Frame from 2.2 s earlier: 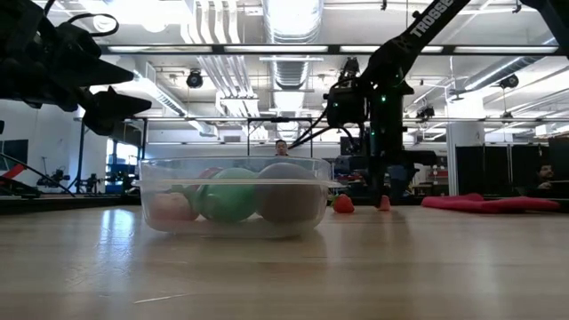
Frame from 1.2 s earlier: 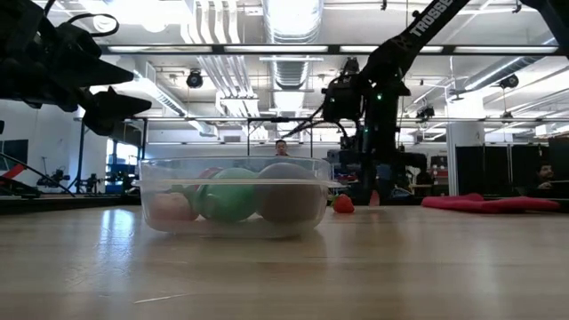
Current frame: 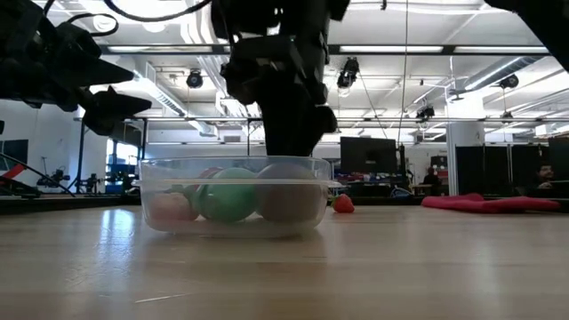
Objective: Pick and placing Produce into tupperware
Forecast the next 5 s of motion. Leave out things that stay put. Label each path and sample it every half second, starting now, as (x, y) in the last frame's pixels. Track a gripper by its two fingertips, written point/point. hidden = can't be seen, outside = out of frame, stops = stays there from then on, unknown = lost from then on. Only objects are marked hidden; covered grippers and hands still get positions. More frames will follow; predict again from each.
red strawberry with green leaves: (342, 204) (342, 204) (342, 204) (341, 203) (337, 201) (286, 153) hidden (143, 201) stops
robot's left gripper: (148, 107)/(131, 84) (148, 107)/(131, 84) (149, 108)/(134, 85) (151, 112)/(138, 91) (151, 113)/(138, 92) (151, 113)/(138, 92) (151, 113)/(138, 92) (156, 95)/(148, 70) (134, 41)/(135, 10) (93, 110)/(114, 107) (143, 146)/(167, 141)
robot's right gripper: (280, 163)/(294, 172) (309, 155)/(327, 156) (331, 193)/(350, 191) (331, 208)/(348, 205) (330, 206)/(341, 205) (265, 87)/(275, 109) (248, 133)/(263, 140) (241, 119)/(259, 131) (253, 118)/(267, 127) (277, 127)/(287, 134) (279, 128)/(289, 134)

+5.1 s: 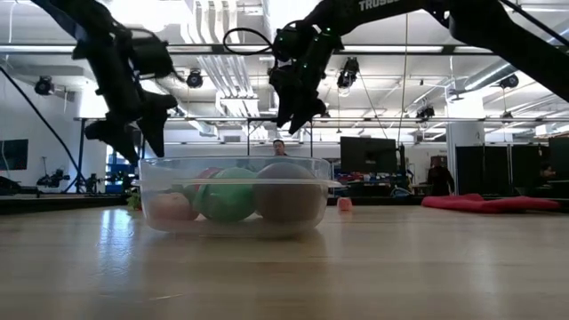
red strawberry with green leaves: (141, 201) (141, 201) (141, 201) (141, 201) (141, 201) (141, 201) (141, 201) (142, 199) (178, 165) (211, 140) (205, 125)
robot's left gripper: (146, 158)/(166, 150) (149, 156)/(163, 154) (141, 175)/(152, 175) (142, 192)/(153, 193) (147, 195)/(155, 195) (147, 198)/(153, 198) (145, 198)/(151, 198) (147, 195)/(152, 195) (185, 146)/(185, 139) (217, 135)/(213, 124) (211, 123)/(205, 104)
robot's right gripper: (280, 126)/(290, 133) (283, 124)/(294, 130) (283, 124)/(295, 131) (282, 124)/(295, 131) (282, 124)/(295, 131) (282, 125)/(295, 131) (282, 125)/(295, 131) (282, 125)/(295, 132) (302, 109)/(314, 114) (329, 83)/(340, 88) (351, 87)/(360, 90)

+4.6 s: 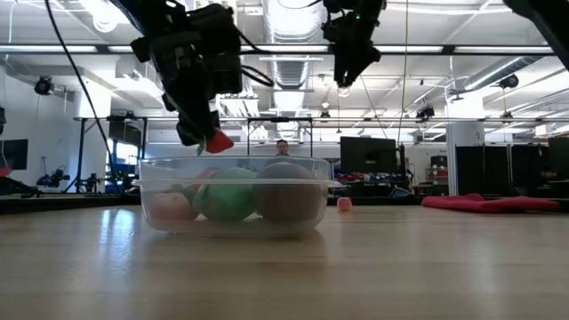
red strawberry with green leaves: (215, 141) (203, 121) (176, 196) stops
robot's left gripper: (218, 137)/(214, 125) (207, 116)/(199, 96) (199, 138)/(198, 107) (275, 115)/(281, 99) (270, 94)/(274, 81) (216, 66)/(225, 46) (210, 58)/(207, 29) (198, 65)/(191, 35) (196, 70)/(190, 40) (185, 72)/(176, 42) (176, 78)/(165, 47)
robot's right gripper: (336, 82)/(346, 86) (354, 91)/(364, 95) (375, 87)/(384, 90) (379, 74)/(388, 77) (385, 121)/(392, 125) (359, 127)/(368, 131) (349, 149)/(361, 153) (350, 182)/(364, 185) (341, 195)/(356, 198) (338, 199)/(353, 202) (335, 198)/(349, 201)

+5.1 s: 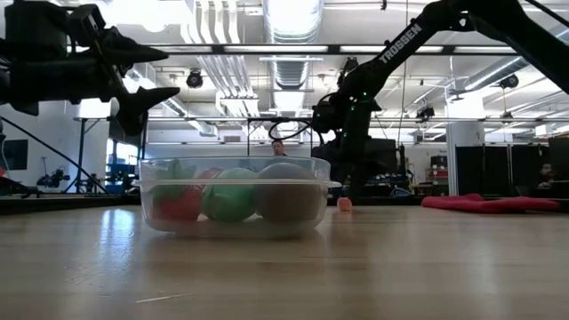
small dark red fruit: hidden hidden hidden hidden hidden hidden (325, 148) (301, 109) hidden hidden hidden
robot's left gripper: (177, 80)/(166, 49) (177, 81)/(166, 51) (177, 81)/(166, 51) (177, 81)/(166, 51) (177, 81)/(165, 51) (177, 82)/(166, 51) (177, 83)/(166, 52) (168, 76)/(150, 40) (155, 53)/(127, 16) (155, 57)/(126, 20) (150, 55)/(119, 16)
robot's right gripper: (335, 198)/(349, 201) (337, 199)/(349, 201) (344, 205)/(356, 206) (342, 207)/(353, 209) (339, 205)/(346, 206) (336, 203)/(343, 205) (319, 151)/(324, 156) (297, 104)/(300, 112) (289, 98)/(292, 110) (267, 119)/(273, 133) (290, 128)/(304, 137)

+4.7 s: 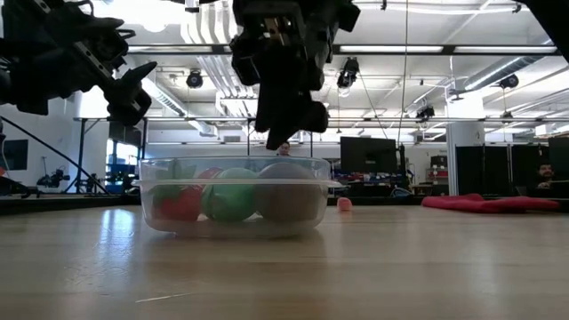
small pink fruit piece: (344, 204) (344, 204) (344, 204) (340, 195) (331, 173) (321, 150) (316, 136) hidden hidden hidden hidden
robot's left gripper: (152, 55)/(121, 18) (150, 55)/(119, 16) (149, 55)/(119, 16) (150, 57)/(121, 18) (152, 68)/(126, 28) (152, 55)/(123, 15) (152, 55)/(123, 16) (148, 53)/(117, 12) (138, 35)/outside outside outside
robot's right gripper: (265, 130)/(273, 145) (331, 152)/(345, 154) (329, 186)/(346, 184) (337, 210)/(353, 206) (338, 210)/(347, 208) (338, 198)/(344, 197) (298, 116)/(301, 126) (270, 130)/(279, 146) (254, 63)/(268, 91) outside/(301, 1) outside

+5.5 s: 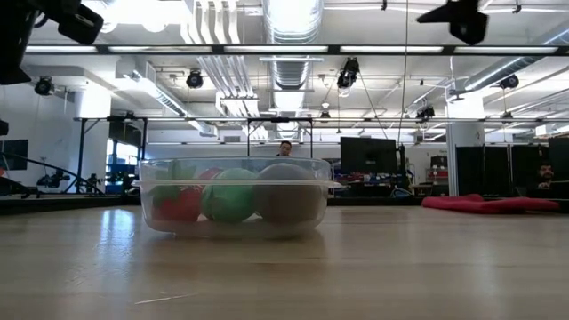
robot's right gripper: outside/(414, 20) outside/(444, 25) outside/(460, 30) outside/(462, 33) outside/(460, 34) outside/(454, 31) outside/(455, 28) (469, 32)/(445, 63) (465, 66)/(444, 93) (466, 68)/(444, 94) (472, 64)/(445, 86)

